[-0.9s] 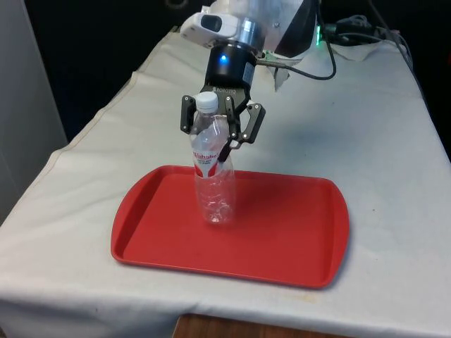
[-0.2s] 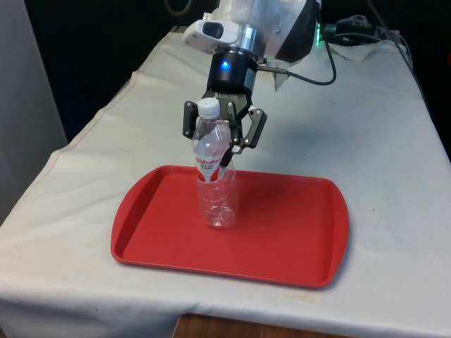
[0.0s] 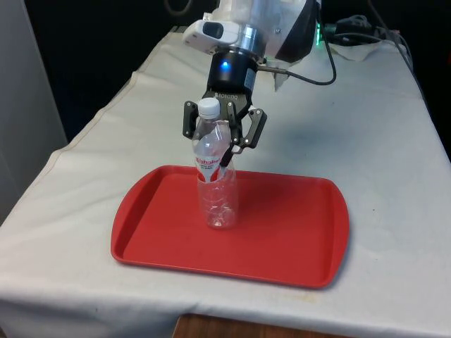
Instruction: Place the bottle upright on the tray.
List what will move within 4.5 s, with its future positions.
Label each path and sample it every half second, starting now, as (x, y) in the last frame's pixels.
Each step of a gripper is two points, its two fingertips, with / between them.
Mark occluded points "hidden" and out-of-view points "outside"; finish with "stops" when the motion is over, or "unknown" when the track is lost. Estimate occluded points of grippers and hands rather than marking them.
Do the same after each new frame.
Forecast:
black robot gripper: (204, 163)/(223, 166) (194, 161)/(234, 168) (189, 155)/(242, 164) (187, 151)/(241, 159) (185, 144)/(239, 153) (181, 134)/(238, 141) (177, 122)/(236, 129) (173, 106)/(233, 112) (170, 89)/(230, 94) (166, 76)/(228, 80)

